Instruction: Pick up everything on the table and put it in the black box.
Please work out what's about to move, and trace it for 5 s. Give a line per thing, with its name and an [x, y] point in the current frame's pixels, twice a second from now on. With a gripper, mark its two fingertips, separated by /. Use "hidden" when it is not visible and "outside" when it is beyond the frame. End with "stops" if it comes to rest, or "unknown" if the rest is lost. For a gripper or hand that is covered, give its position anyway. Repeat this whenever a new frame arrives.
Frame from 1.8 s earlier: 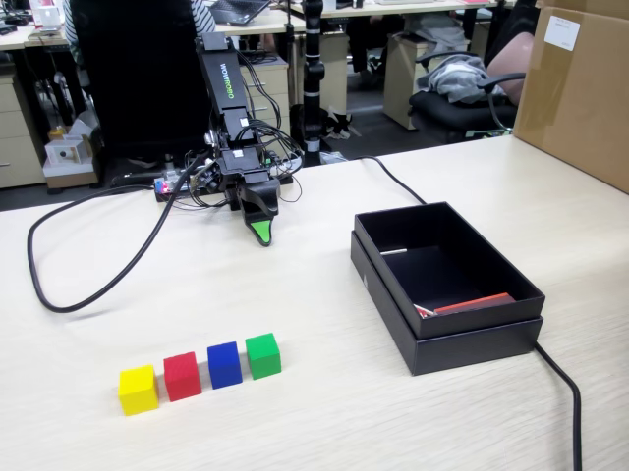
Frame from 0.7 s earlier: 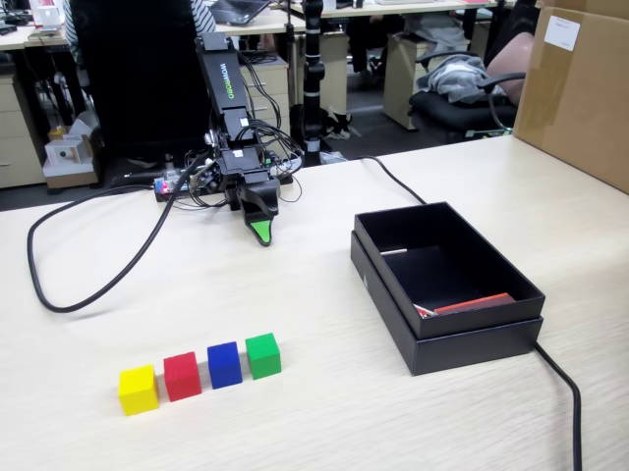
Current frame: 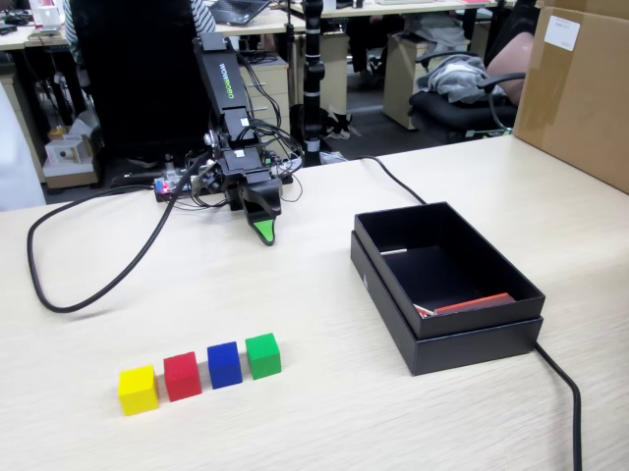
yellow cube: [139, 390] [139, 390] [139, 390] [139, 390] [139, 390] [146, 337] [156, 271] [365, 185] [420, 252] [426, 260] [426, 260]
robot gripper: [269, 243]/[274, 217] [265, 244]/[268, 218] [228, 242]/[226, 233] [150, 297]/[136, 304] [134, 355]/[117, 381] [145, 322]/[132, 348] [159, 267]/[151, 288] [353, 185]/[376, 197] [411, 248]/[432, 257] [402, 197]/[432, 190] [215, 256]/[211, 261]

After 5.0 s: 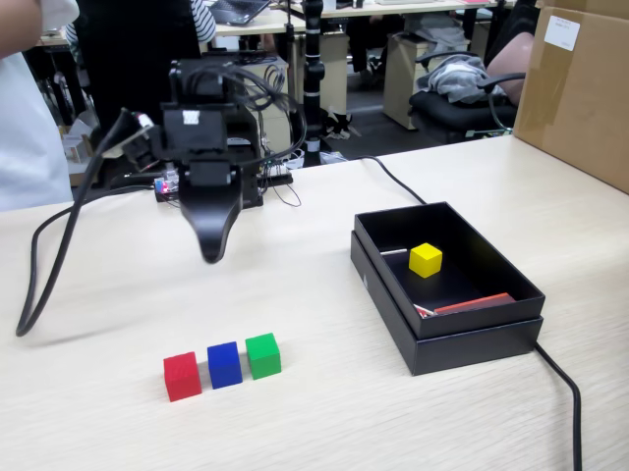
red cube: [182, 377] [182, 377] [182, 377] [179, 351] [320, 232] [390, 245] [410, 274] [413, 280] stops
blue cube: [224, 365] [224, 365] [224, 365] [224, 365] [224, 365] [224, 365] [224, 365] [224, 365] [224, 365] [224, 365] [225, 352]
robot gripper: [215, 256]/[211, 261] [201, 301]/[196, 318] [187, 345]/[180, 375] [181, 345]/[175, 369] [313, 232]/[330, 248] [381, 242]/[403, 257] [397, 239]/[430, 242] [302, 238]/[324, 228] [233, 284]/[240, 285] [223, 344]/[223, 372] [224, 304]/[225, 316]

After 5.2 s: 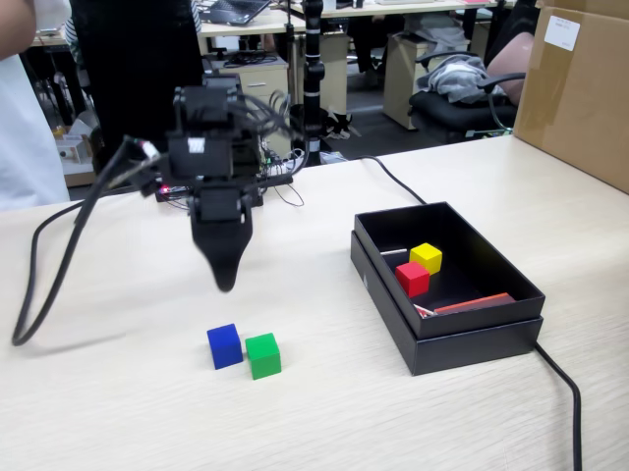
blue cube: [225, 346] [225, 346] [225, 346] [221, 327] [287, 273] [400, 223] [422, 244] [430, 253] stops
green cube: [263, 356] [263, 356] [263, 356] [263, 356] [263, 356] [263, 356] [263, 356] [263, 356] [263, 356] [303, 307] [370, 226]
robot gripper: [225, 285]/[226, 289] [226, 291]/[227, 295] [223, 329]/[222, 347] [219, 323]/[218, 344] [282, 272]/[291, 289] [376, 213]/[404, 220] [370, 212]/[405, 208] [300, 277]/[318, 277] [258, 337]/[265, 353] [297, 302]/[311, 320] [359, 226]/[384, 235]

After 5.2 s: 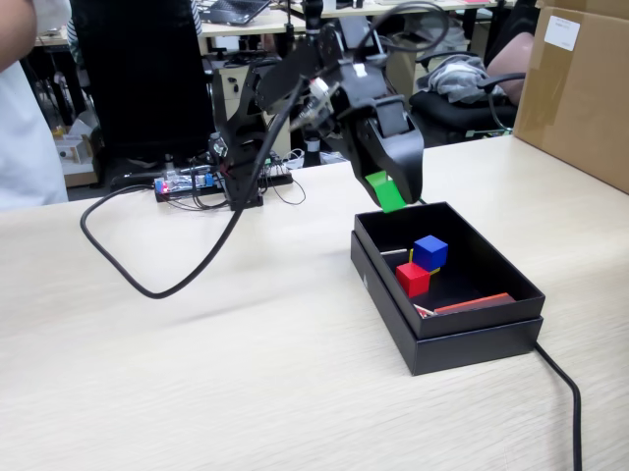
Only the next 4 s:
green cube: [396, 193] [400, 215] [403, 236] [407, 257] stops
robot gripper: [383, 195]/[413, 201] [381, 192]/[414, 189] [379, 189]/[416, 178] [376, 185]/[418, 166] [275, 186]/[283, 179] [258, 223]/[260, 211] [257, 243]/[260, 221] stops

